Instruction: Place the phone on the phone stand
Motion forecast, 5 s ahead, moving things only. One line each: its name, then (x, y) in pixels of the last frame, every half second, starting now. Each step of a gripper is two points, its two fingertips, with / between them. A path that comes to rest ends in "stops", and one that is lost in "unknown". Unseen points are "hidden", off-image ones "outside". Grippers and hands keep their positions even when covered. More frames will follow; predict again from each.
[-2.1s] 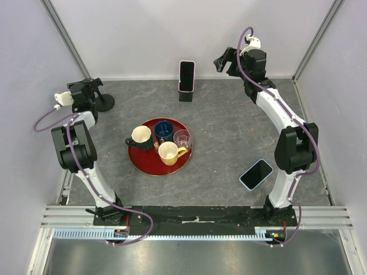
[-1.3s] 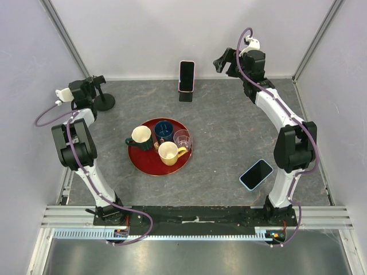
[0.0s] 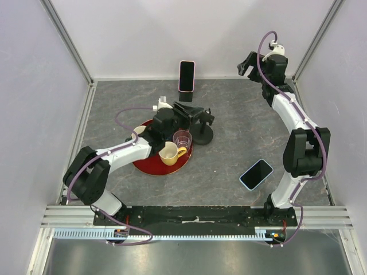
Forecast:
black round-base phone stand: (203, 128) (211, 138) (212, 145) stops
robot's left gripper: (199, 113)/(201, 108) (210, 124)/(211, 119) (210, 135)/(213, 124) (204, 149)/(209, 137) (193, 142)/(202, 144) (196, 130)/(207, 145) (176, 127)/(188, 138) stops
robot's right gripper: (240, 66)/(256, 71) (241, 66)/(257, 71) (238, 70)/(254, 75) (224, 107)/(243, 109) (227, 136)/(244, 134) (220, 152)/(237, 150) (238, 150)/(258, 157) (253, 160)/(269, 174) (251, 168)/(266, 182) (249, 169)/(263, 183) (248, 170)/(261, 184)

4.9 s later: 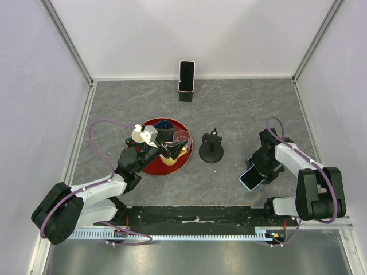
phone with light blue case: (256, 175) (256, 169) (256, 164) (251, 136) (211, 140) (188, 154) (188, 163) (189, 171) (181, 159) (175, 150) (176, 150)
robot's left gripper: (176, 129)/(187, 139) (176, 129)/(187, 139) (176, 129)/(187, 139) (175, 128)/(186, 138) (170, 126)/(178, 130) (162, 149)/(168, 154) (179, 163)/(184, 165) (189, 168)/(189, 168) (174, 157)/(174, 157) (167, 153)/(167, 153) (167, 154)/(167, 154)
robot's right gripper: (248, 170)/(262, 183) (250, 169)/(261, 183) (249, 165)/(262, 177) (243, 135)/(258, 138) (219, 137)/(234, 127) (187, 182)/(194, 163) (191, 180)/(198, 161) (194, 179)/(202, 161) (202, 187)/(216, 170) (194, 177)/(202, 166) (194, 164)/(193, 159)

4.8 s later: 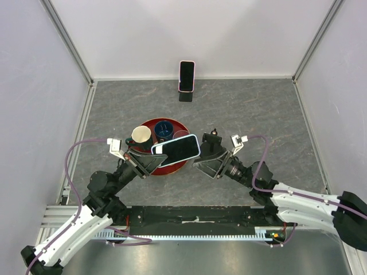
phone with light blue case: (176, 151) (177, 150) (179, 151) (207, 152) (200, 168) (193, 180) (189, 181) (186, 170) (187, 167) (194, 172) (194, 177)
robot's left gripper: (167, 153)/(167, 154) (168, 153)/(168, 153) (171, 154)/(171, 154) (167, 157)/(171, 162) (188, 159)/(191, 166) (193, 171)/(192, 178) (190, 174)/(190, 174) (184, 162)/(184, 162) (183, 160)/(183, 160) (185, 158)/(185, 166) (194, 169)/(194, 173)
robot's right gripper: (193, 164)/(194, 160) (193, 158)/(192, 152) (186, 153)/(186, 152) (212, 155)/(213, 154) (201, 175)/(202, 173) (197, 180)/(198, 178) (195, 183)/(198, 171) (192, 183)/(194, 172) (183, 181)/(184, 177) (193, 183)/(193, 182) (195, 189)/(195, 188)

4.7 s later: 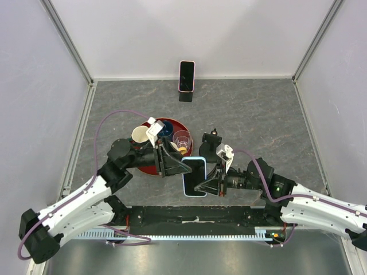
phone with light blue case: (194, 176) (194, 178) (193, 180) (189, 167) (192, 150) (193, 140) (195, 137) (199, 136) (206, 139) (212, 144) (216, 143)
robot's left gripper: (192, 163)/(192, 169) (195, 171)/(194, 174) (194, 169)/(194, 170) (189, 157)/(189, 158) (190, 141)/(190, 142) (194, 132)/(194, 133) (189, 129)/(190, 130) (200, 130)/(200, 131) (206, 132)/(206, 134) (214, 138)/(213, 140) (217, 137)/(216, 138)
robot's right gripper: (195, 187)/(195, 186) (195, 190)/(195, 189) (195, 190)/(195, 189) (208, 168)/(222, 158) (218, 149)/(234, 146) (215, 147)/(223, 145) (216, 142)/(222, 141) (225, 139)/(225, 139) (225, 138)/(225, 138) (223, 137)/(223, 137) (221, 136)/(221, 136)

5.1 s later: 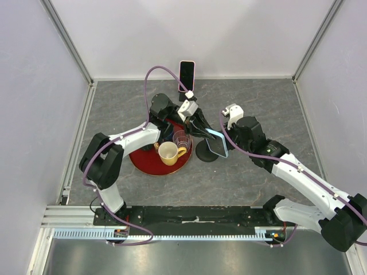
phone with light blue case: (217, 143) (217, 142) (218, 141) (218, 140) (220, 138) (226, 133) (230, 128) (224, 124) (217, 125) (209, 143) (208, 141)
black round-base phone stand: (210, 147) (210, 148) (210, 148) (212, 147) (215, 145) (219, 143) (222, 140) (214, 131) (207, 129) (206, 151) (207, 149)
robot's left gripper: (217, 137)/(216, 138) (217, 137)/(216, 138) (218, 138)/(217, 139) (219, 137)/(218, 138) (222, 130)/(222, 131) (228, 124)/(228, 125) (231, 122)/(231, 123) (217, 104)/(218, 105) (222, 123)/(223, 124) (212, 136)/(212, 137) (212, 133)/(211, 134)
robot's right gripper: (221, 136)/(221, 136) (221, 137)/(221, 137) (222, 141)/(222, 141) (224, 139)/(224, 139) (232, 135)/(232, 135) (239, 133)/(239, 133) (239, 132)/(239, 132) (233, 136)/(233, 136) (232, 138)/(240, 137) (213, 153)/(223, 145) (209, 152)/(220, 144)

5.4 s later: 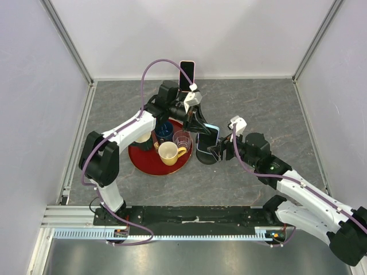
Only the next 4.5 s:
robot's left gripper: (211, 132)/(211, 133) (210, 132)/(209, 133) (208, 133)/(208, 134) (213, 134)/(213, 135) (217, 133)/(216, 135) (214, 123)/(213, 139) (193, 113)/(195, 130) (176, 100)/(187, 114) (170, 99)/(182, 112) (168, 99)/(180, 111)
robot's right gripper: (208, 148)/(219, 140) (207, 144)/(213, 139) (206, 143)/(211, 139) (211, 144)/(217, 142) (211, 149)/(225, 145) (217, 143)/(234, 140) (209, 140)/(228, 138) (202, 133)/(224, 138) (203, 130)/(226, 136) (203, 129)/(226, 134)

